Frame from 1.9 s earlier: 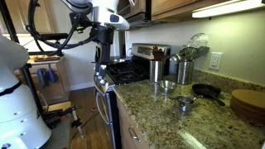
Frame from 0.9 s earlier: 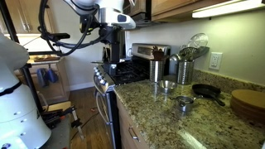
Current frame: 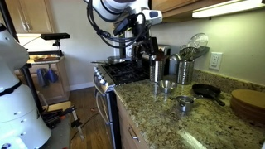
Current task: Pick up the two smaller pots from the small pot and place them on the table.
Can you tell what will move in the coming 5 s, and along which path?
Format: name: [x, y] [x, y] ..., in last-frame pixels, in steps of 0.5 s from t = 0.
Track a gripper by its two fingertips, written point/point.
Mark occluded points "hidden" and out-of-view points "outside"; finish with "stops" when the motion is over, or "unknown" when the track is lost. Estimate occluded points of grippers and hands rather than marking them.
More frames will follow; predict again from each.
smallest steel pot: [182, 100] [182, 100] [182, 100] [182, 100] [182, 100] [182, 100] [182, 99] [181, 98] [181, 97] [182, 94] [181, 90]
gripper: [153, 66]/[141, 67] [166, 74]/[152, 75] [172, 81]/[158, 82] [176, 91]/[162, 91] [180, 96]/[166, 95] [180, 100]/[168, 99] [176, 102]/[171, 101] [175, 102]/[172, 101] [176, 101]/[173, 101] [179, 92]/[177, 92] [178, 87]/[176, 87]

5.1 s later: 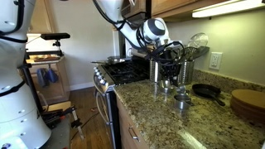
smallest steel pot: [180, 89] [165, 86] [161, 91] [160, 92] [160, 94] [159, 96] [157, 99] [156, 102] stops
gripper: [176, 84]/[174, 85] [161, 82]/[160, 83] [157, 87]/[156, 87] [155, 89]/[154, 90] [154, 92]/[153, 93] [154, 93]/[153, 94] [156, 92]/[149, 95] [161, 88]/[150, 93] [177, 87]/[162, 92] [189, 92]/[170, 95] [196, 89]/[174, 92]

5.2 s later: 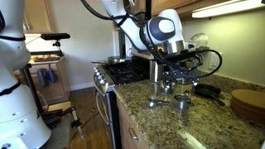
gripper: [194, 91]/[173, 93] [191, 98]/[171, 98] [192, 99]/[173, 99] [192, 101]/[173, 101] [193, 104]/[174, 103] [195, 103]/[175, 103] [196, 105]/[176, 105] [192, 109]/[180, 109] [190, 110]/[182, 110] [190, 111]/[186, 111] [191, 110]/[189, 110]

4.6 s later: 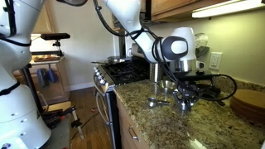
medium steel pot: [184, 102] [185, 102] [186, 103] [186, 103] [185, 102] [185, 102] [184, 105] [181, 110] [176, 112] [173, 109] [169, 112]
gripper: [190, 110]/[188, 110] [191, 110]/[189, 110] [192, 106]/[191, 106] [190, 102]/[189, 102] [187, 98]/[185, 98] [185, 96]/[183, 96] [186, 100]/[184, 100] [180, 105]/[178, 106] [172, 108]/[170, 108] [167, 103]/[165, 103] [161, 105]/[160, 105]

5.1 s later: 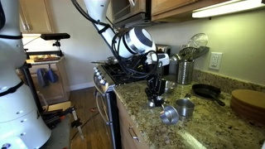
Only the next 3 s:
medium steel pot: [168, 113] [166, 119] [170, 120] [175, 123] [177, 125] stops
gripper: [160, 106]/[159, 107] [156, 112]/[155, 112] [157, 113]/[156, 113] [162, 114]/[159, 116] [166, 111]/[158, 115] [167, 102]/[158, 106] [160, 92]/[153, 94]

